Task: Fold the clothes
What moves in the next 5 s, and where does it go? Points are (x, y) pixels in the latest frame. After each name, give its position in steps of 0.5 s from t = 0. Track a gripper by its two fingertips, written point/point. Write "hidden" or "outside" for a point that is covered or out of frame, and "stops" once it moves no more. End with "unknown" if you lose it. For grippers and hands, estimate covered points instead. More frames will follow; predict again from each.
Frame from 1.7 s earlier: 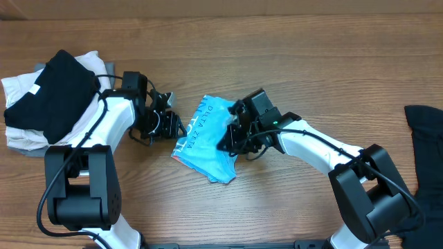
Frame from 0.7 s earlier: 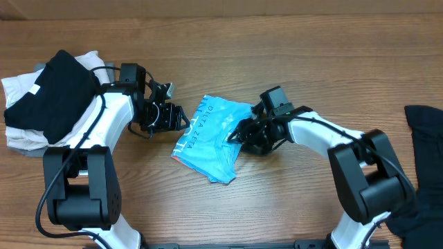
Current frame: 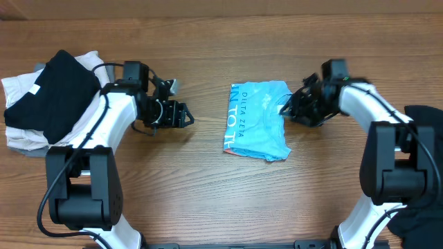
light blue printed T-shirt: (257, 120) (257, 120) (280, 117) (297, 114) (290, 127) (285, 136) (285, 136) (287, 135) (289, 133) stops
robot's left gripper: (178, 122)/(195, 121) (194, 118)/(200, 118) (195, 117)/(202, 116) (193, 116)/(206, 115) (192, 117)/(206, 116) (201, 113)/(213, 114) (230, 119)/(243, 124) (232, 132)/(244, 136) (234, 135)/(246, 139) (242, 108)/(255, 112) (234, 124)/(251, 127)
robot's right gripper: (282, 112)/(293, 118) (276, 119)/(276, 119) (291, 134)/(291, 134) (309, 101)/(310, 102) (280, 132)/(280, 132) (274, 136)/(276, 136) (266, 109)/(277, 111) (273, 118)/(273, 118) (283, 111)/(293, 114) (305, 120)/(315, 126) (329, 122)/(346, 136)

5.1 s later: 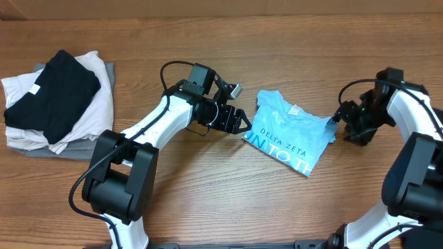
light blue printed T-shirt: (289, 132) (282, 129) (280, 130) (279, 131) (278, 136) (189, 84) (105, 56) (66, 54) (58, 53) (60, 52) (62, 64)
robot's left gripper: (234, 124)/(250, 127) (226, 123)/(246, 128) (243, 127)/(260, 126) (258, 134)/(264, 132) (255, 136)/(256, 135) (187, 75)/(188, 75) (89, 50)/(90, 50) (58, 55)/(59, 54) (56, 57)/(56, 57) (46, 40)/(47, 40) (63, 66)/(64, 66)
robot's right gripper: (327, 126)/(342, 139) (307, 118)/(317, 125) (305, 117)/(314, 124) (304, 117)/(314, 124) (305, 127)/(314, 134) (314, 106)/(323, 113) (313, 109)/(322, 117) (312, 116)/(321, 124) (312, 120)/(321, 127) (312, 121)/(321, 129) (311, 124)/(321, 132)

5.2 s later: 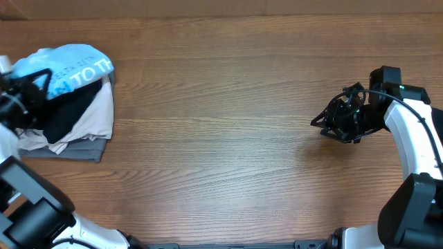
light blue printed T-shirt: (62, 71) (59, 81) (57, 89) (58, 89) (60, 91) (57, 91) stops
robot's left gripper: (46, 74)/(47, 73) (42, 105)/(47, 101) (23, 105)/(34, 93) (46, 80)/(46, 80) (61, 107)/(61, 107) (17, 75)/(46, 62) (91, 109)/(133, 109) (81, 119)/(127, 118) stops
robot's right gripper: (311, 124)/(321, 132) (311, 124)/(321, 131) (312, 121)/(321, 129) (312, 120)/(321, 127) (312, 120)/(321, 128) (313, 118)/(321, 124) (326, 90)/(342, 93) (323, 91)/(351, 93) (321, 93)/(349, 95) (301, 94)/(332, 77) (291, 135)/(325, 104)

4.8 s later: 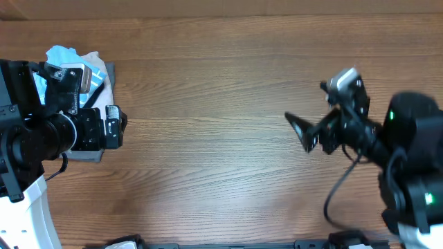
robot's left gripper: (80, 119)/(126, 118) (79, 119)/(125, 118) (79, 119)/(125, 118) (79, 119)/(125, 118) (79, 119)/(125, 118) (79, 119)/(125, 118) (69, 54)/(122, 66) (100, 99)/(146, 114) (123, 136)/(164, 151) (139, 144)/(174, 159) (139, 143)/(174, 159)
robot's right gripper: (287, 116)/(320, 87) (287, 153)/(320, 126) (282, 167)/(313, 145) stops

